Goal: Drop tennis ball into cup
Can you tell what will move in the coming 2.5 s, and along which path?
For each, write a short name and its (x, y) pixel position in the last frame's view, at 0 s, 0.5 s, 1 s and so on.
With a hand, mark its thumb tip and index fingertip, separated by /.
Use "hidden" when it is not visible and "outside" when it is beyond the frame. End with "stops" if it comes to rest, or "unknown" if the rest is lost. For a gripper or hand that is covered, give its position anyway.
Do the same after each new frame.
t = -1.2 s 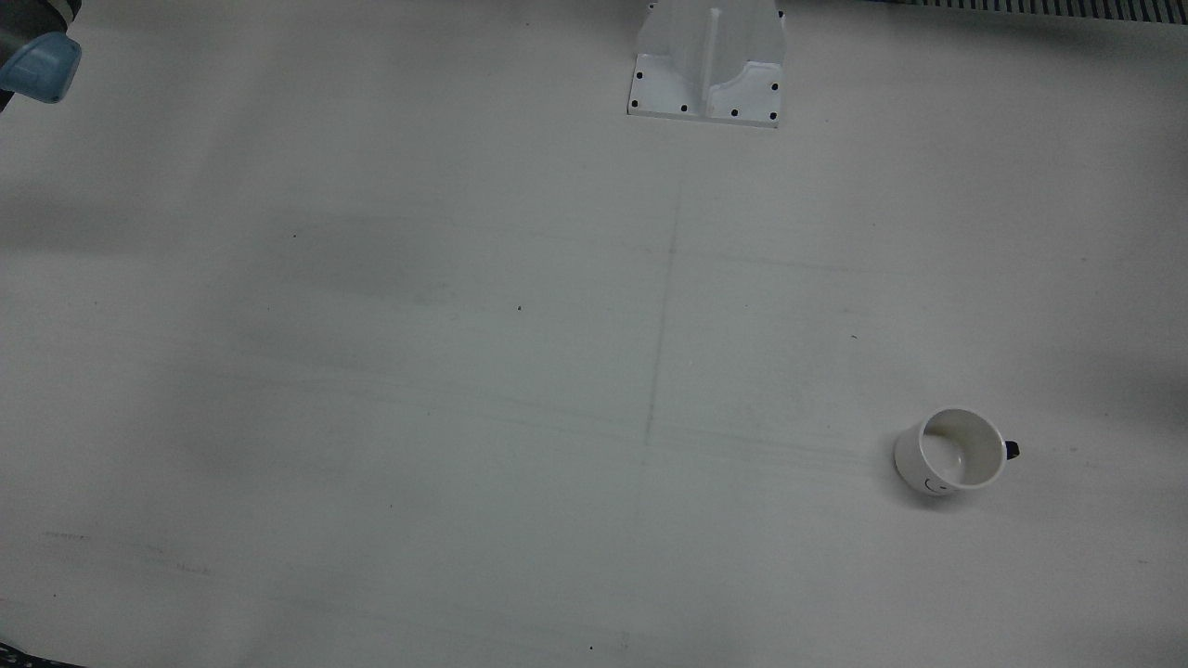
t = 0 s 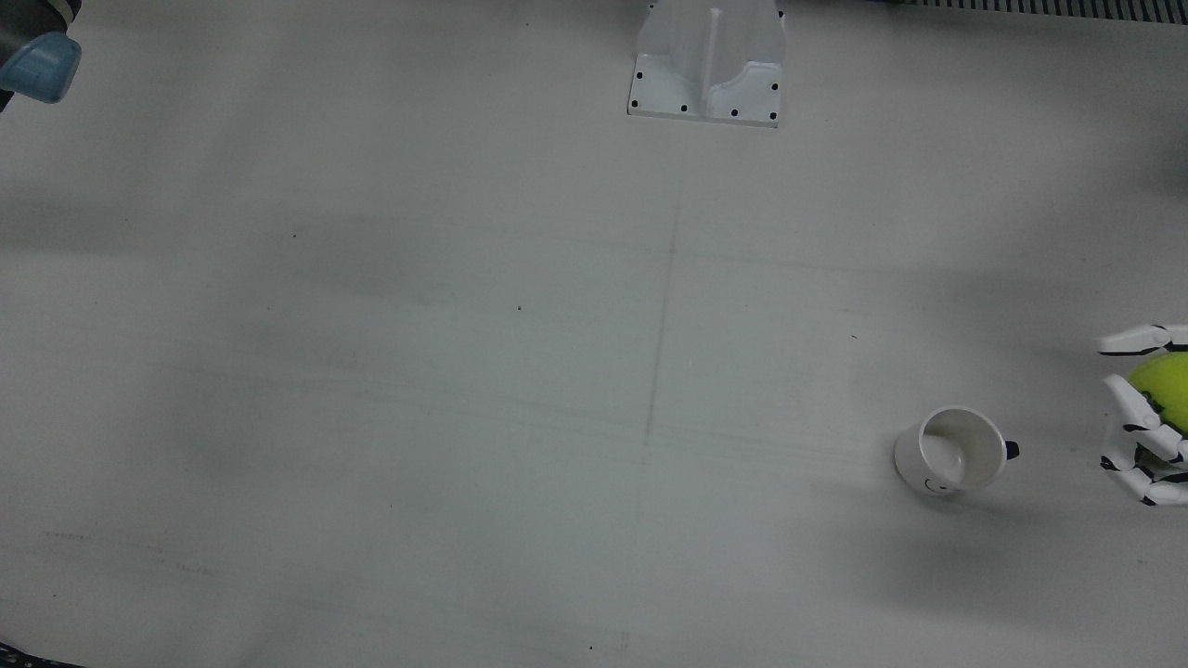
yellow tennis ball: (1171, 395) (1122, 390) (1073, 384) (1020, 408) (966, 444) (945, 458)
robot hand: (1099, 347)/(1106, 379) (1051, 345)/(1047, 389) (1002, 342)/(987, 399) (997, 346)/(983, 434) (1010, 352)/(1004, 478) outside

